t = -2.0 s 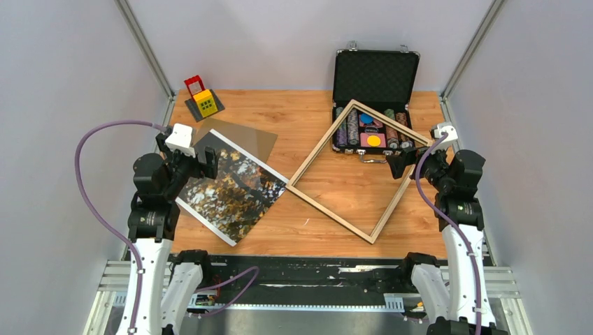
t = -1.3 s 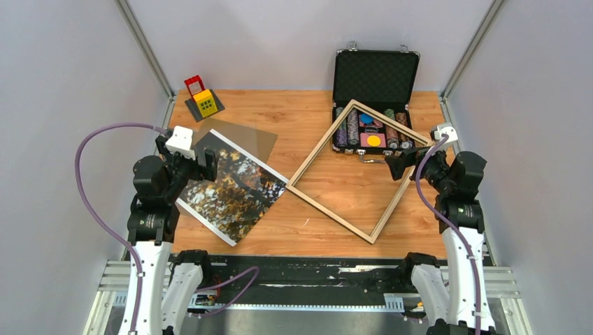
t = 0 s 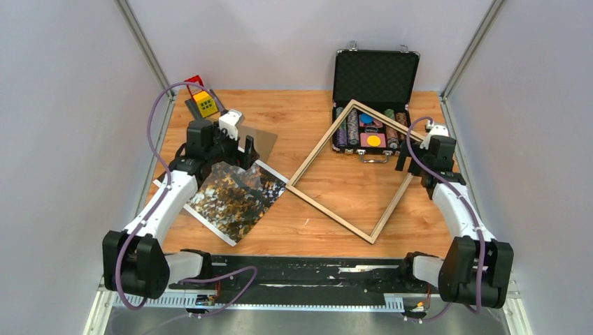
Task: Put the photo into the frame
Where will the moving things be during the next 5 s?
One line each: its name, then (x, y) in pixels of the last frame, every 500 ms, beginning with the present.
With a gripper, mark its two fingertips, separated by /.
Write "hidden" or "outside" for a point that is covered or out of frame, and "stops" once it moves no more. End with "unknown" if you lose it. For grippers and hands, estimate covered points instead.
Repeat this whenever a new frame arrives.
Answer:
wooden picture frame: (360, 167) (360, 167) (361, 167) (361, 173) (354, 174) (346, 171) stops
robot's left gripper: (238, 145)/(259, 155) (237, 144)/(258, 155) (235, 143)/(257, 153) (234, 142)/(256, 153) (232, 141)/(255, 152) (228, 143)/(251, 153) (220, 145)/(244, 155) (189, 157)/(215, 162) (173, 178)/(198, 176) (172, 189)/(195, 185) (174, 187)/(196, 183)
robot's right gripper: (399, 161)/(423, 165) (404, 175)/(425, 183) (410, 169)/(414, 171) (409, 168)/(412, 169) (401, 150)/(404, 151) (382, 145)/(385, 145) (379, 141)/(392, 142) (356, 123)/(377, 122) (273, 133)/(289, 123) (260, 156)/(275, 150) (257, 159)/(272, 155)

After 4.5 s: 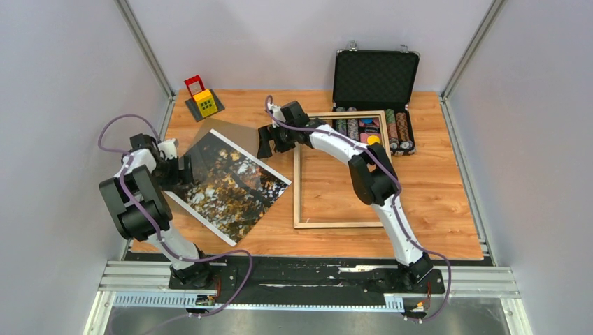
robot's left gripper: (172, 190)/(195, 186) (174, 187)/(196, 183) (179, 185)/(199, 181) (184, 183)/(204, 180) (190, 181)/(209, 179) (201, 177)/(217, 173) (186, 169)/(206, 166) (182, 175)/(203, 171) (184, 178)/(205, 174) stops
robot's right gripper: (260, 156)/(275, 151) (257, 158)/(271, 155) (256, 163)/(269, 161) (256, 163)/(269, 162) (260, 159)/(273, 161) (261, 159)/(274, 160) (263, 159)/(278, 157) (264, 160)/(280, 156) (264, 169)/(279, 164) (262, 172)/(277, 170) (259, 172)/(273, 173)

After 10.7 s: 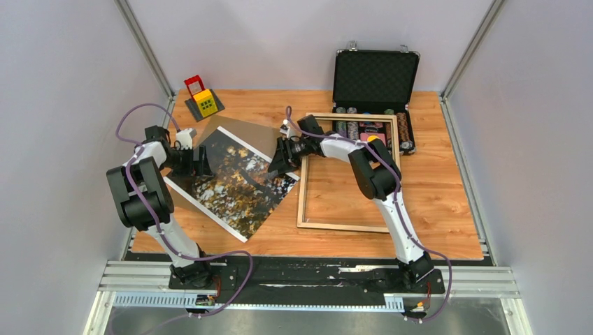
clear plastic sheet: (235, 172) (235, 172) (235, 172) (236, 171) (237, 170) (240, 164) (243, 156) (259, 135) (275, 116) (287, 113) (296, 113)
robot's left gripper: (195, 176)/(214, 175) (196, 176)/(215, 175) (197, 176)/(216, 175) (199, 176)/(218, 175) (201, 176)/(219, 176) (208, 177)/(225, 178) (202, 171)/(220, 171) (198, 140)/(215, 140) (228, 126)/(239, 125) (254, 119)/(257, 117) (262, 115)/(262, 115)
robot's right gripper: (269, 171)/(275, 174) (268, 165)/(275, 170) (268, 160)/(277, 168) (267, 158)/(273, 165) (269, 159)/(274, 163) (272, 157)/(273, 158) (275, 149)/(275, 149) (296, 123)/(296, 123) (310, 110)/(310, 110) (319, 113)/(319, 113) (326, 113)/(326, 113)

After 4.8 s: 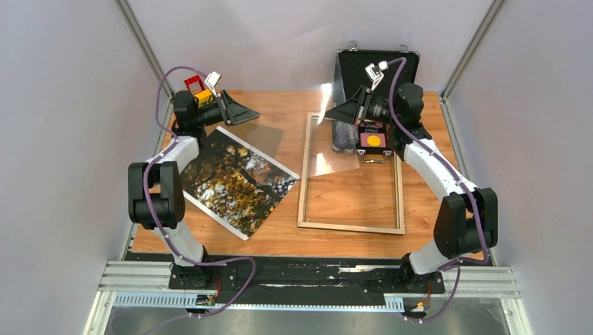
clear plastic sheet: (294, 113) (301, 114) (310, 119) (319, 126) (322, 128) (336, 136) (346, 145) (352, 154) (354, 158) (355, 161) (355, 163)
robot's left gripper: (259, 115)/(260, 114) (269, 117)/(269, 117) (276, 124)/(276, 124) (281, 130)/(281, 130) (283, 129)/(283, 129) (282, 124)/(288, 125) (281, 130)/(291, 131) (292, 139)/(305, 141) (295, 146)/(308, 146) (298, 155)/(306, 154) (305, 162)/(309, 161)
robot's right gripper: (325, 113)/(325, 113) (330, 115)/(333, 115) (340, 118)/(344, 118) (343, 128)/(346, 127) (347, 128)/(347, 128) (366, 137)/(366, 137) (382, 149)/(382, 149) (384, 153)/(384, 153) (383, 154)/(383, 154) stops

